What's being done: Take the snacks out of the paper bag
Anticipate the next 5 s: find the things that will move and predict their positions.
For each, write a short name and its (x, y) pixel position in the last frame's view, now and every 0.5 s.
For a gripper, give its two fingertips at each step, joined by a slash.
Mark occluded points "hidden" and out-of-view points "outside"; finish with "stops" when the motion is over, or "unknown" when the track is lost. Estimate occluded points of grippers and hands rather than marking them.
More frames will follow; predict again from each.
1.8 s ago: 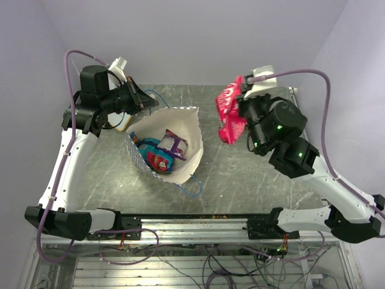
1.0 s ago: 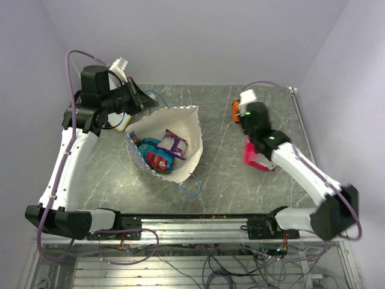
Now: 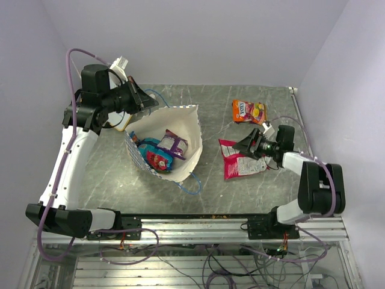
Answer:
checkered paper bag: (165, 142) (165, 142) (165, 142) (166, 143) (167, 147) (168, 153) (168, 155) (168, 154) (168, 152) (166, 145) (162, 136)
purple snack packet: (173, 145) (173, 145) (173, 145) (173, 145) (173, 145) (174, 145) (175, 145) (177, 143) hidden (175, 148) (202, 98)
robot's left gripper: (158, 103)/(158, 103) (158, 103)/(158, 103) (158, 103)/(158, 103) (159, 103)/(159, 103) (159, 116)/(159, 116) (163, 117)/(163, 117) (162, 121)/(162, 121) (163, 121)/(163, 121) (161, 116)/(161, 116) (162, 106)/(162, 106) (158, 107)/(158, 107)
robot's right gripper: (233, 146)/(239, 152) (241, 142)/(247, 148) (253, 144)/(258, 153) (244, 122)/(253, 126) (183, 155)/(191, 139) (174, 168)/(178, 157) (175, 165)/(178, 156) (172, 155)/(176, 146) (171, 148)/(172, 147) (180, 146)/(180, 145) (207, 100)/(208, 99)

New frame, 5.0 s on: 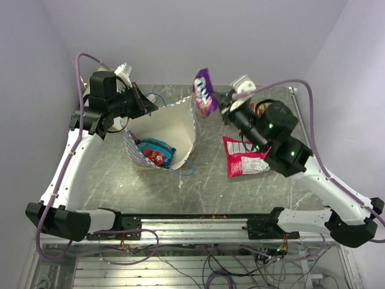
checkered paper bag: (162, 135) (162, 135) (163, 137) (164, 137) (164, 137) (166, 144) (168, 152) (171, 156) stops
purple snack packet: (205, 93) (258, 106) hidden hidden (251, 108) hidden (251, 108) stops
small red snack packet: (154, 157) (154, 157) (154, 157) (155, 157) (155, 157) (156, 161) (158, 165) (160, 168) stops
large blue snack bag: (156, 152) (156, 152) (156, 152) (156, 153) (156, 153) (156, 154) (157, 157) (158, 160) stops
robot's left gripper: (157, 108)/(157, 108) (156, 111)/(156, 111) (156, 113)/(156, 113) (156, 112)/(156, 112) (157, 113)/(157, 113) (164, 124)/(164, 124) (166, 138)/(166, 138) (164, 148)/(164, 148) stops
robot's right gripper: (213, 93)/(214, 92) (259, 88)/(260, 88) (263, 99)/(263, 98) (245, 103)/(246, 102) (241, 106)/(243, 104) (220, 104)/(232, 97) (179, 166)/(183, 153) (162, 198)/(163, 191) (167, 185)/(173, 170) (162, 185)/(167, 166) (161, 179)/(162, 173)

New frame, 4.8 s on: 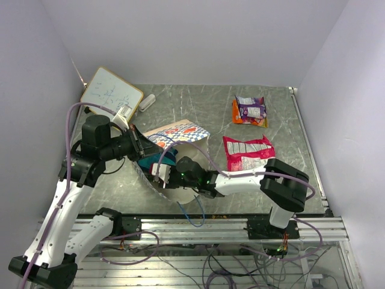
checkered paper bag: (172, 160) (170, 155) (168, 150) (168, 146) (168, 149) (171, 156) stops
small red snack packet: (160, 171) (166, 167) (189, 145) hidden (212, 183) (212, 183) hidden hidden hidden hidden hidden
robot's left gripper: (162, 149)/(162, 149) (161, 147)/(161, 147) (159, 142)/(159, 142) (155, 136)/(155, 136) (160, 127)/(160, 127) (165, 144)/(165, 144) (164, 151)/(164, 151) (163, 154)/(163, 154) (164, 151)/(164, 151) (164, 152)/(164, 152) (161, 146)/(161, 146)
robot's right gripper: (159, 180)/(160, 172) (166, 176)/(168, 169) (189, 156)/(191, 150) (221, 148)/(225, 144) (214, 188)/(216, 182) (212, 169)/(217, 153) (185, 191)/(185, 173) (170, 186)/(171, 171) (170, 174)/(172, 163) (166, 170)/(169, 156) (168, 161)/(168, 160)

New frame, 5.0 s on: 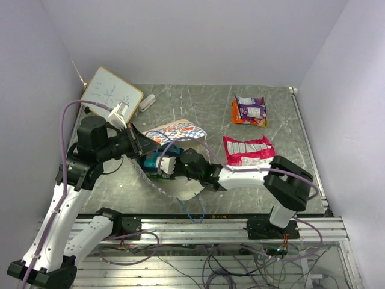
checkered paper bag: (171, 158) (171, 160) (167, 151) (165, 143) (164, 139) (164, 138) (164, 138) (166, 143) (171, 154) (173, 160) (173, 160)
large blue snack bag: (161, 161) (170, 163) (177, 154) (199, 144) (231, 149) (242, 150) (244, 151) stops
green snack packet: (160, 169) (160, 170) (160, 165) (160, 161) (164, 158) (165, 157) (164, 157) (163, 159) (164, 163) stops
blue M&M's packet: hidden (146, 151) (143, 149) (142, 146) (142, 145) (141, 144) (142, 144) (142, 145) (145, 151) (146, 154) (146, 154)
robot's left gripper: (160, 145)/(160, 145) (153, 136)/(153, 136) (153, 130)/(153, 130) (148, 128)/(148, 128) (141, 125)/(141, 125) (142, 125)/(142, 125) (142, 125)/(142, 125) (156, 123)/(156, 123) (163, 134)/(163, 134) (164, 147)/(164, 147) (163, 145)/(163, 145)
robot's right gripper: (169, 161)/(169, 160) (176, 159)/(176, 158) (177, 143)/(177, 141) (207, 124)/(208, 123) (247, 134)/(247, 133) (256, 133)/(257, 132) (250, 153)/(250, 152) (253, 164)/(256, 157) (239, 150)/(245, 138) (201, 175)/(201, 160) (181, 191)/(177, 178)

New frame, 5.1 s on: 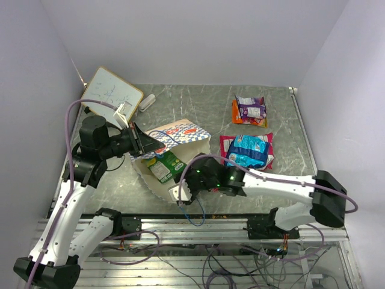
checkered paper bag: (173, 160) (172, 161) (171, 159) (169, 155) (169, 152) (165, 141) (162, 132) (162, 131) (163, 133) (165, 140) (168, 148)
green snack packet: (165, 166) (165, 166) (165, 165) (162, 164) (173, 168) (216, 130) (247, 125) (261, 138) (252, 149) stops
robot's left gripper: (163, 144)/(163, 144) (164, 143)/(164, 143) (163, 144)/(163, 144) (161, 139)/(161, 139) (160, 131)/(160, 131) (155, 114)/(155, 114) (151, 118)/(151, 118) (154, 117)/(154, 117) (154, 116)/(154, 116) (160, 119)/(160, 119) (165, 135)/(165, 135)
robot's right gripper: (180, 189)/(174, 177) (173, 186)/(167, 176) (167, 174)/(165, 169) (165, 163)/(165, 162) (181, 156)/(181, 156) (231, 114)/(232, 113) (270, 116)/(271, 116) (264, 128)/(265, 127) (238, 147)/(238, 147) (236, 151)/(242, 150) (221, 140)/(231, 129)

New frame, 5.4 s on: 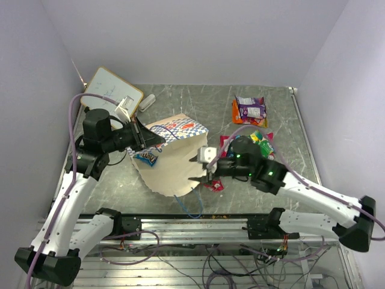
checkered paper bag: (170, 154) (170, 155) (170, 157) (170, 158) (169, 159) (168, 158) (166, 154) (170, 150) (179, 145) (171, 146) (166, 147)
blue M&M's packet: (145, 158) (146, 158) (147, 158) (147, 158) hidden (149, 154) (164, 150) (206, 121) (231, 110) (235, 119) (220, 147)
robot's left gripper: (164, 140)/(164, 140) (163, 141)/(163, 141) (165, 136)/(165, 136) (167, 130)/(167, 130) (167, 128)/(167, 128) (162, 123)/(162, 123) (159, 115)/(159, 115) (166, 98)/(166, 98) (168, 94)/(168, 94) (135, 118)/(135, 118) (123, 126)/(130, 121)
robot's right gripper: (188, 178)/(189, 161) (161, 179)/(162, 165) (154, 177)/(157, 162) (146, 167)/(153, 150) (146, 156)/(149, 150) (152, 155)/(153, 154) (162, 154)/(163, 151) (203, 120)/(205, 118) (236, 104)/(239, 102) (243, 116)/(246, 115) (219, 147)/(221, 145)

